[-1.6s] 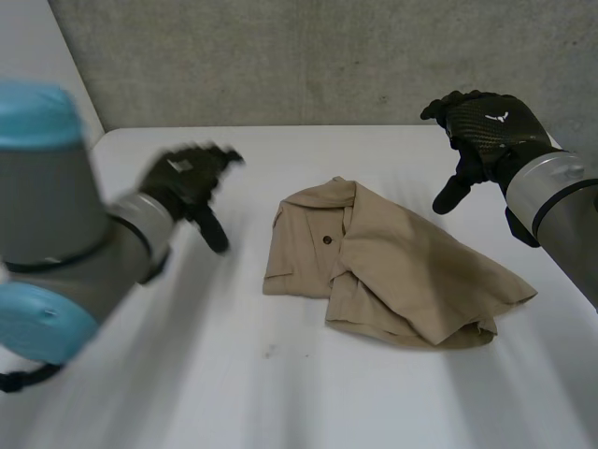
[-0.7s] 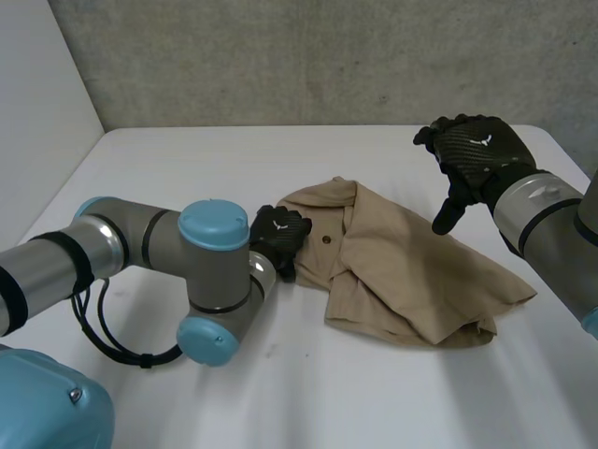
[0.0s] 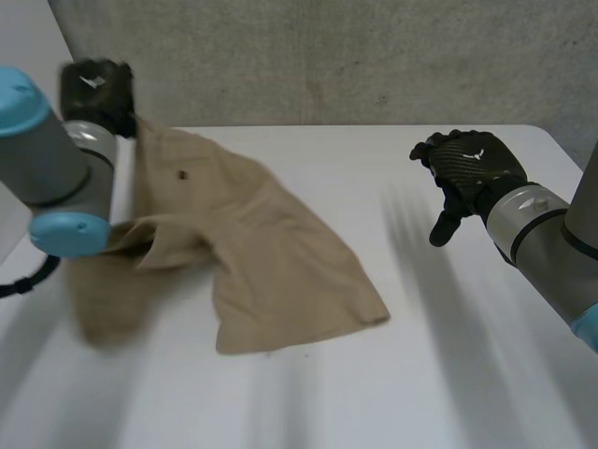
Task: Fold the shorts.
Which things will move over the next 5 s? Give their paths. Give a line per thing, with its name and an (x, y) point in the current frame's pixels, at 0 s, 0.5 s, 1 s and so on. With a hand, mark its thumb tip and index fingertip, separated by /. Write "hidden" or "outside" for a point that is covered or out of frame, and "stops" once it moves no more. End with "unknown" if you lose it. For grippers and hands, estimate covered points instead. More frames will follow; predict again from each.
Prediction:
khaki shorts: (220, 244) (259, 270) (290, 289) (292, 283) (294, 278) (322, 65) (308, 267) (317, 287) (326, 297) (331, 304) (327, 302)
left black-gloved robot hand: (130, 133)/(131, 108) (260, 227)/(286, 170) (349, 299)/(392, 221) (275, 277)/(299, 224) (200, 254)/(206, 227) outside (211, 354)/(223, 316) (201, 368)/(216, 321) (217, 342)/(238, 288) (253, 217)/(277, 178) (234, 224)/(249, 197)
right black-gloved robot hand: (435, 242)/(412, 156) (460, 229)/(435, 142) (473, 228)/(447, 145) (437, 279)/(413, 218) (402, 329)/(379, 290) outside (414, 329)/(387, 288) (447, 355)/(420, 318) (465, 360)/(439, 326) (477, 350)/(449, 313) (475, 347)/(448, 310)

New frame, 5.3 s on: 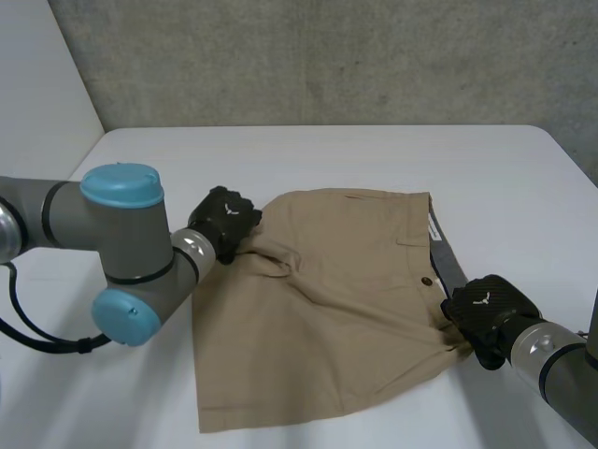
khaki shorts: (325, 307) (313, 249) (313, 254) (313, 254) (316, 254) (320, 244) (313, 265) (311, 269) (289, 214) (266, 159) (299, 215)
left black-gloved robot hand: (231, 257)/(256, 223) (235, 148)/(246, 105) (209, 220)/(230, 132) (278, 394)/(293, 311) (309, 380)/(314, 317) (234, 292)/(235, 262) (214, 294)/(227, 247) (202, 347)/(224, 283) (159, 188)/(178, 147) (117, 28)/(131, 11) (214, 92)/(225, 61)
right black-gloved robot hand: (474, 347)/(446, 310) (462, 210)/(444, 180) (388, 195)/(379, 164) (397, 194)/(390, 163) (401, 188)/(393, 158) (406, 195)/(393, 164) (412, 285)/(389, 244) (412, 294)/(388, 251) (458, 176)/(441, 135) (505, 58)/(495, 19) (426, 110)/(415, 73)

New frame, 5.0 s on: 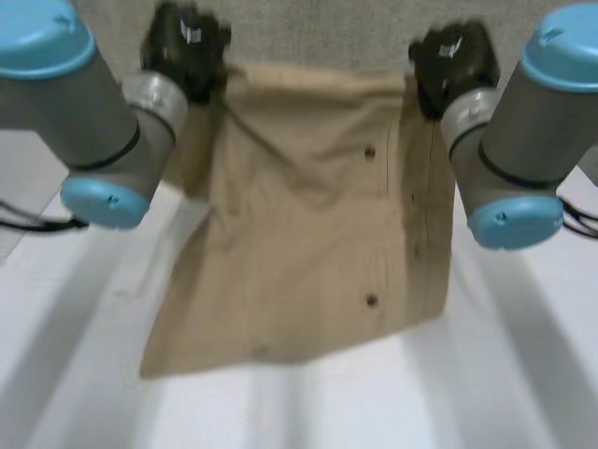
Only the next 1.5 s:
khaki shorts: (299, 215) (306, 221) (313, 228) (320, 234)
left black-gloved robot hand: (214, 92)/(225, 61) (210, 162)/(221, 129) (207, 231)/(216, 197) (203, 301)/(212, 266)
right black-gloved robot hand: (426, 110)/(415, 73) (432, 171)/(420, 135) (438, 232)/(424, 196) (444, 293)/(429, 258)

